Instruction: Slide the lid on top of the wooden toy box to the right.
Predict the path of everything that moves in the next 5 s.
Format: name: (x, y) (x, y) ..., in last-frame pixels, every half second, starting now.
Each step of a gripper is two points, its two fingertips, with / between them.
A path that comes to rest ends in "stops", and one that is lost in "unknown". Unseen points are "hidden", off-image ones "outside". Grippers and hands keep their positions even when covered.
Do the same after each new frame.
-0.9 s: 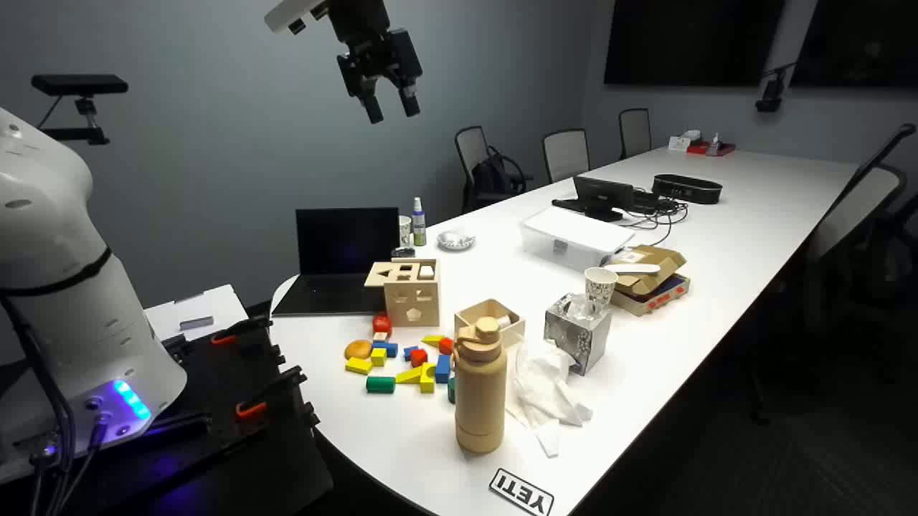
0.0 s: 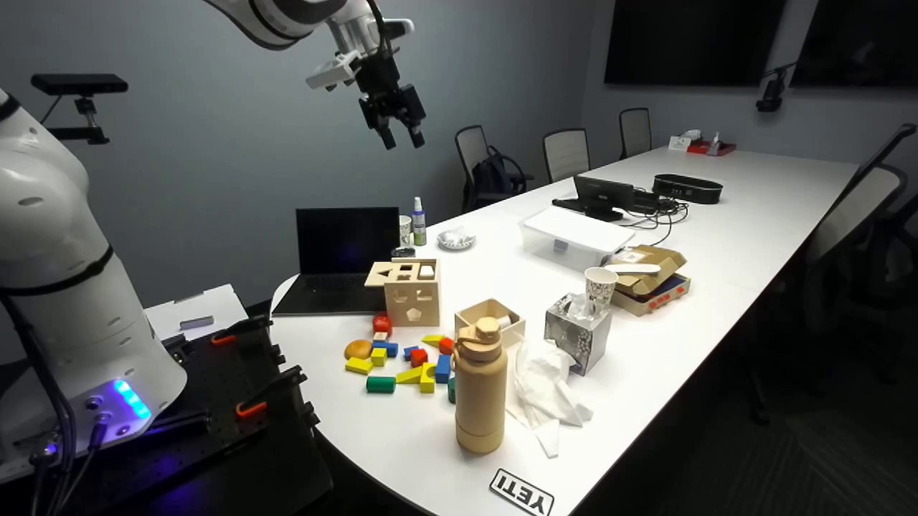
gripper: (421, 145)/(394, 147) (400, 192)/(381, 184) (385, 239)/(375, 221) (380, 260)/(374, 241) (364, 259)/(360, 239) (351, 271)/(350, 251) (358, 283)/(359, 267) (364, 285)/(366, 272) (373, 283)/(375, 271) stops

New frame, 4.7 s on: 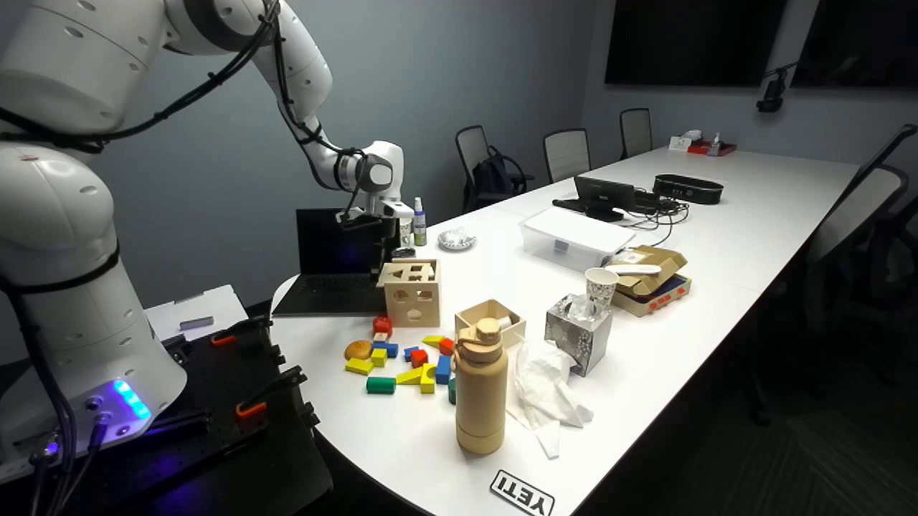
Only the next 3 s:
gripper: (376, 281)/(378, 273) (379, 276)/(381, 272) (379, 273)/(381, 269) (377, 272)/(379, 268) (380, 277)/(379, 272) (389, 284)/(387, 278) (397, 271)/(390, 262)

